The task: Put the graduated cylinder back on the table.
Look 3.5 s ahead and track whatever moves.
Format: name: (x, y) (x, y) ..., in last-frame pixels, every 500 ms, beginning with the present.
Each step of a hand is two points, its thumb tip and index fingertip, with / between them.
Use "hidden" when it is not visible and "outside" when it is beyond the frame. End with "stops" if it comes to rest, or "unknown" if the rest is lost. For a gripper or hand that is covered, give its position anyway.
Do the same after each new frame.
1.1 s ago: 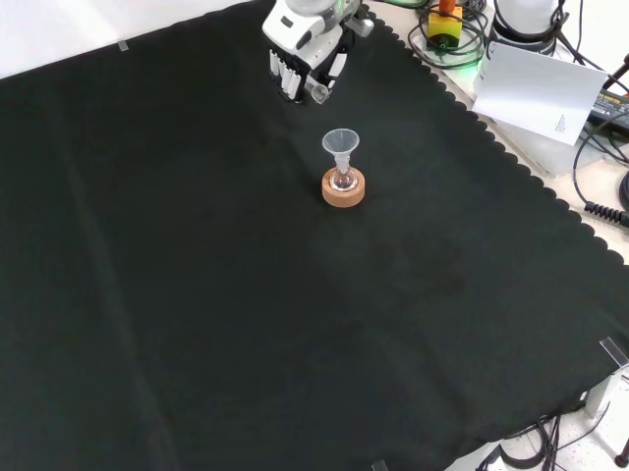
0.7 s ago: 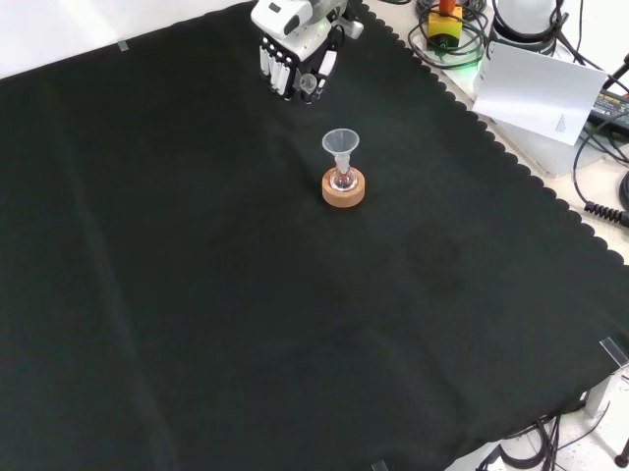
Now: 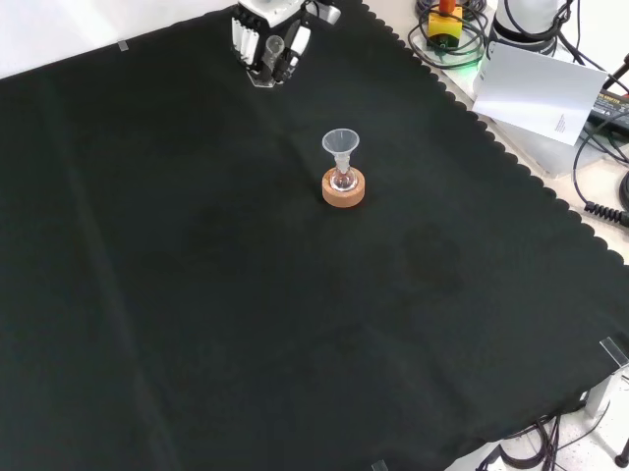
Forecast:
clear graduated cylinder: (268, 62) (245, 93) (221, 125) (202, 151) (198, 156) (193, 160) stops
five-fingered robot hand: (283, 77)/(255, 70) (258, 107)/(231, 102) (233, 138)/(208, 135) (211, 164)/(189, 162) (207, 168)/(185, 165) (203, 172)/(181, 169) (203, 173)/(176, 170) (207, 171)/(166, 167)

